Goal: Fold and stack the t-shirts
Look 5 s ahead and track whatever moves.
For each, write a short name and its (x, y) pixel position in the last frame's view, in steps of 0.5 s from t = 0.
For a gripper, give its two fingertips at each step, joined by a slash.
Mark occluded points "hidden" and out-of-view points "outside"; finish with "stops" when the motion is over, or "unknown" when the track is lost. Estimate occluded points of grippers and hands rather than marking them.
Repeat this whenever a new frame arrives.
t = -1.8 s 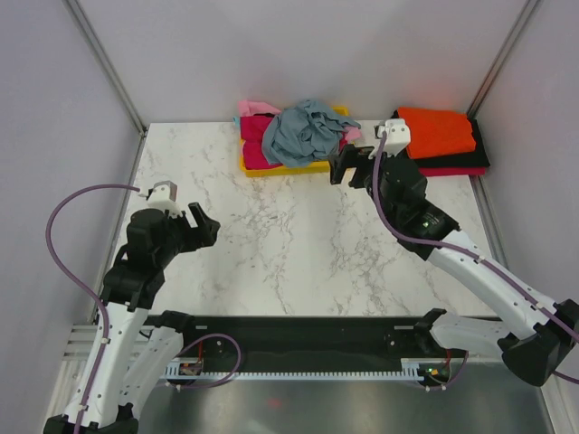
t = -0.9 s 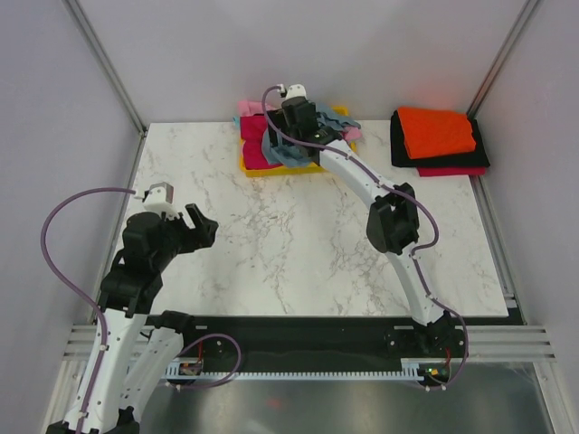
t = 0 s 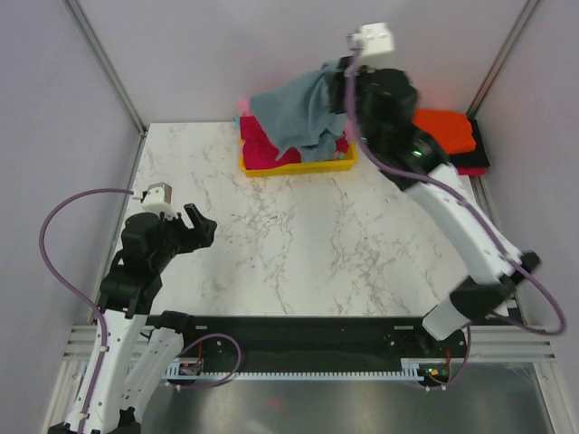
grey-blue t-shirt: (301, 113) (353, 266) stops
yellow bin of clothes: (298, 142) (298, 142) (298, 142) (295, 144) (265, 152) (190, 166) (162, 162) (158, 157) stops
robot's left gripper: (189, 226)/(215, 222) (195, 226)/(221, 221) (222, 162)/(244, 155) (245, 158)/(251, 156) (203, 186)/(207, 184) (150, 218)/(151, 214) (156, 205)/(156, 196) (150, 204)/(152, 175) (205, 226)/(225, 214) (267, 254)/(288, 254) (309, 250)/(316, 251)
robot's right gripper: (330, 74)/(331, 74) (372, 183)/(408, 186) (362, 210)/(396, 211) (366, 214)/(399, 214) (356, 221)/(388, 219) (353, 226)/(384, 222) (354, 235)/(384, 230) (336, 251)/(364, 243) (323, 287)/(340, 279) (344, 259)/(373, 259) (351, 255)/(382, 256)

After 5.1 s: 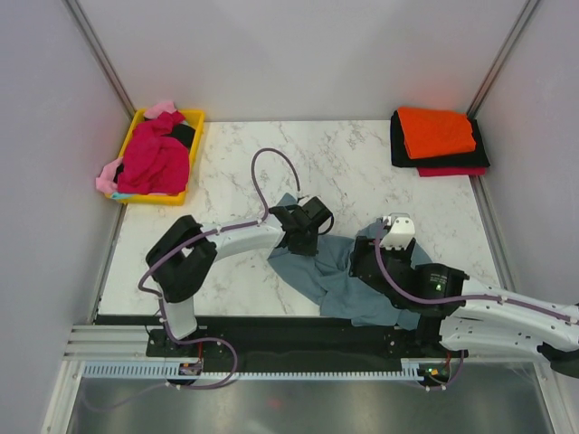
grey-blue t-shirt: (354, 268) (351, 266) (345, 265) (339, 263) (328, 232) (314, 220) (311, 216) (308, 213) (305, 199) stops
robot's left gripper: (307, 252)/(312, 253) (287, 254)/(287, 254) (245, 284)/(245, 284) (244, 283)/(244, 283) (233, 279)/(233, 279) (221, 273)/(221, 273) (216, 237)/(216, 237) (210, 206)/(210, 206) stops
robot's right gripper: (352, 255)/(382, 255) (353, 258)/(382, 258) (338, 282)/(368, 281) (343, 283)/(343, 283) (338, 133)/(338, 133) (345, 169)/(372, 174) (363, 254)/(391, 265) (357, 259)/(385, 270) (364, 195)/(390, 205) (378, 244)/(400, 256) (378, 260)/(393, 269)

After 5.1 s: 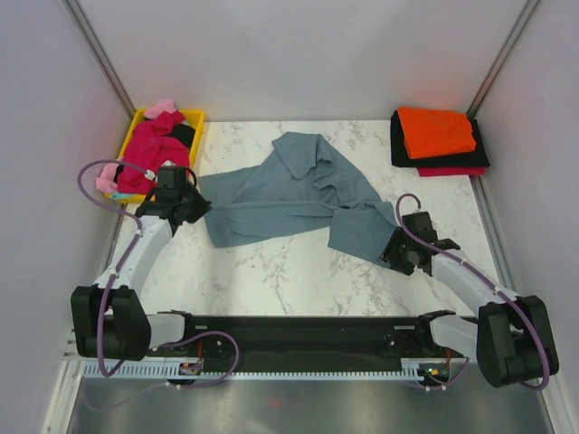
grey-blue t-shirt: (305, 198) (303, 196) (339, 170) (348, 251) (310, 245) stops
robot's left gripper: (209, 207)/(209, 207) (206, 200)/(206, 200) (151, 117)/(151, 117) (94, 132)/(94, 132) (191, 122)/(192, 122) (186, 156)/(209, 146) (200, 208)/(224, 202) (192, 209)/(216, 204) stops
robot's right gripper: (379, 259)/(391, 267) (386, 248)/(386, 248) (561, 136)/(561, 136) outside (396, 60)/(396, 60) (354, 112)/(381, 118) (330, 135)/(350, 141) (317, 149)/(332, 153) (323, 156)/(338, 161) (327, 157)/(335, 160) (327, 149)/(327, 149)

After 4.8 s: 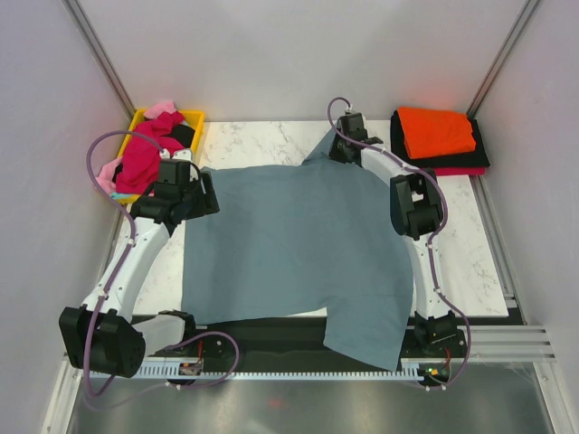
grey-blue t-shirt: (306, 244) (306, 243) (306, 242) (306, 242) (306, 242) (310, 230) (313, 220) stops
robot's left gripper: (193, 209)/(217, 204) (194, 209)/(217, 204) (194, 209)/(217, 204) (204, 209)/(227, 204) (220, 189)/(240, 184) (231, 172)/(249, 166) (235, 155)/(257, 149) (189, 200)/(213, 190) (198, 292)/(215, 275) (204, 300)/(220, 284) (210, 288)/(212, 286)
robot's right gripper: (330, 156)/(330, 157) (318, 137)/(318, 137) (287, 131)/(303, 135) (334, 98)/(356, 105) (334, 167)/(356, 173) (342, 148)/(362, 158) (347, 135)/(366, 147) (345, 137)/(368, 148) (336, 196)/(358, 205) (338, 195)/(361, 203) (346, 206)/(370, 213)

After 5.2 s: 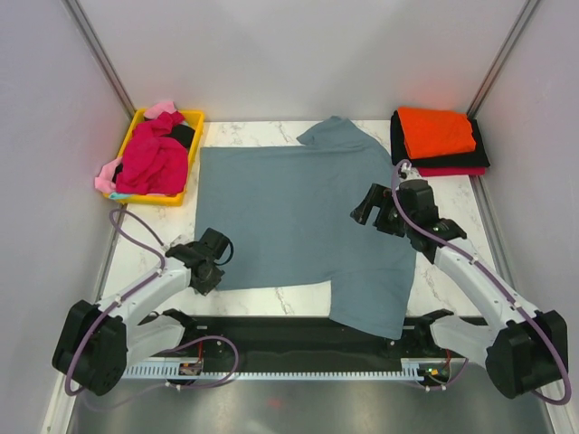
grey-blue t-shirt: (310, 221) (309, 217) (307, 209) (305, 199) (305, 199) (305, 199) (305, 200) (306, 199) (305, 193) stops
robot's left gripper: (212, 285)/(212, 285) (205, 253)/(205, 253) (208, 248)/(208, 248) (210, 242)/(210, 242) (214, 244)/(214, 244) (214, 246)/(214, 246) (213, 241)/(213, 241) (207, 234)/(207, 234) (211, 220)/(211, 220) (213, 215)/(213, 215) (209, 215)/(209, 215)
robot's right gripper: (353, 214)/(378, 223) (337, 271)/(367, 276) (335, 261)/(364, 264) (336, 227)/(366, 230) (373, 271)/(400, 282) (381, 272)/(384, 273) (395, 249)/(395, 249) (406, 245)/(406, 245) (387, 195)/(387, 195) (374, 179)/(374, 179) (373, 173)/(373, 173)

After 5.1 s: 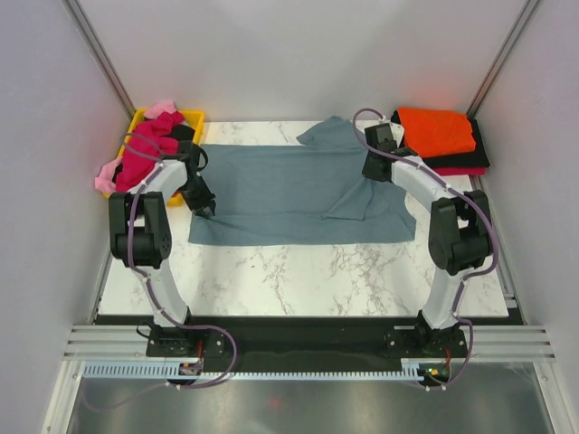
robot's left gripper: (208, 217)/(213, 214) (179, 198)/(192, 191) (194, 222)/(203, 217) (196, 219)/(205, 215) (197, 219)/(205, 214) (195, 225)/(203, 221) (187, 238)/(195, 233) (191, 247)/(200, 239) (191, 240)/(203, 229) (196, 232)/(196, 232) (182, 239)/(183, 238)
robot's right gripper: (371, 174)/(374, 175) (360, 175)/(383, 182) (347, 207)/(362, 212) (352, 214)/(362, 217) (334, 188)/(334, 188) (313, 167)/(336, 170) (389, 214)/(412, 226) (393, 223)/(412, 235) (393, 221)/(409, 232) (402, 229)/(402, 229) (411, 241)/(411, 241)

